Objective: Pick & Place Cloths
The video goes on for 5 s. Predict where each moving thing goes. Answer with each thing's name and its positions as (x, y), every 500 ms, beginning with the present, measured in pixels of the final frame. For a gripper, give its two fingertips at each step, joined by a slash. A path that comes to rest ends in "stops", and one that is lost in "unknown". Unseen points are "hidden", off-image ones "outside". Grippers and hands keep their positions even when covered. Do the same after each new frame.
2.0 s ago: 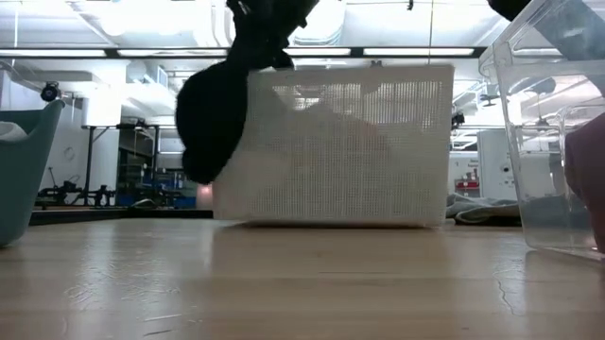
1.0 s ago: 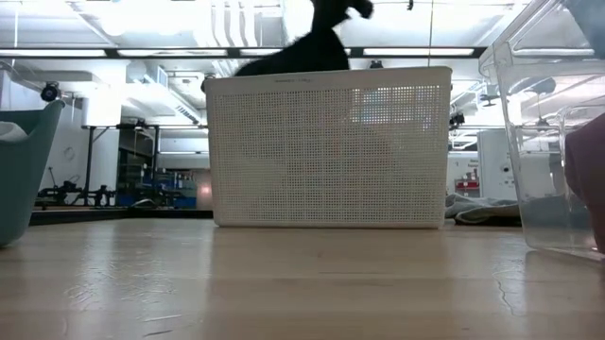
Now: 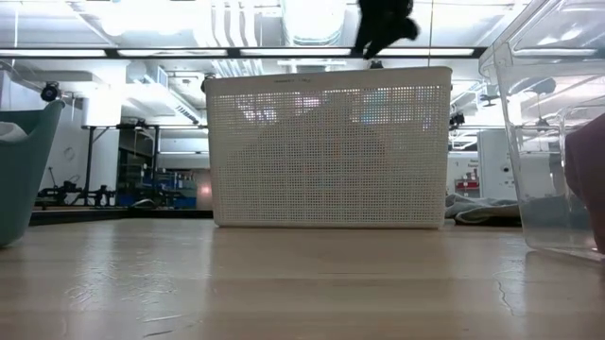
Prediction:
left gripper: outside outside outside outside (147, 32)/(144, 34) (158, 73)/(155, 74) (166, 105)/(164, 107) stops
right gripper: (354, 55)/(366, 59) (441, 66)/(453, 78) (500, 134)/(520, 140) (527, 181)/(554, 182) (524, 202)/(555, 201) (506, 203)/(538, 201) (493, 205)/(525, 203) (498, 210)/(529, 208) (499, 213)/(531, 211) (486, 209)/(527, 207) (490, 168)/(526, 172)

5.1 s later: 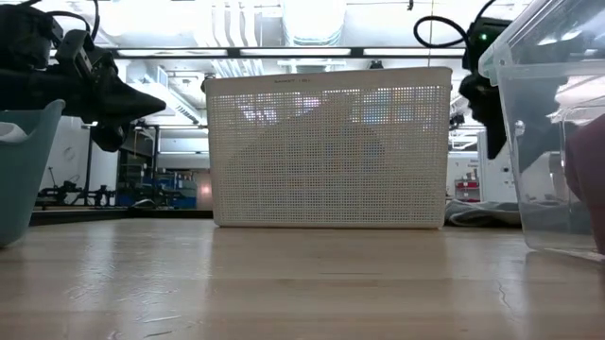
gray cloth: (496, 213) (496, 213) (496, 213) (494, 213) (492, 203) (482, 149) (477, 79) (465, 26) hidden hidden hidden
white perforated basket: (329, 149) (329, 149) (329, 149) (318, 150) stops
maroon cloth: (593, 179) (593, 179) (593, 179) (593, 179) (593, 179) (593, 179) (593, 179) (593, 179) (593, 179) (594, 182) (598, 193)
right gripper: (491, 160)/(526, 165) (529, 195)/(555, 198) (539, 212)/(569, 210) (529, 210)/(553, 208) (520, 194)/(527, 194) (475, 94)/(483, 95) (475, 31)/(483, 33) outside outside outside outside

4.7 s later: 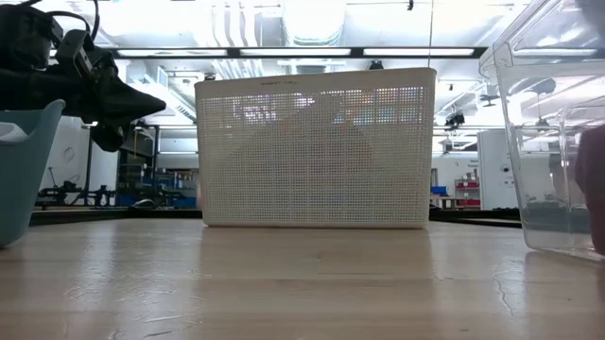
maroon cloth: (596, 187) (599, 196) (601, 201) stops
right gripper: outside outside outside outside outside outside outside (454, 5)/(457, 2) (466, 35)/(469, 32) (478, 63)/(482, 61) (476, 74)/(480, 71)

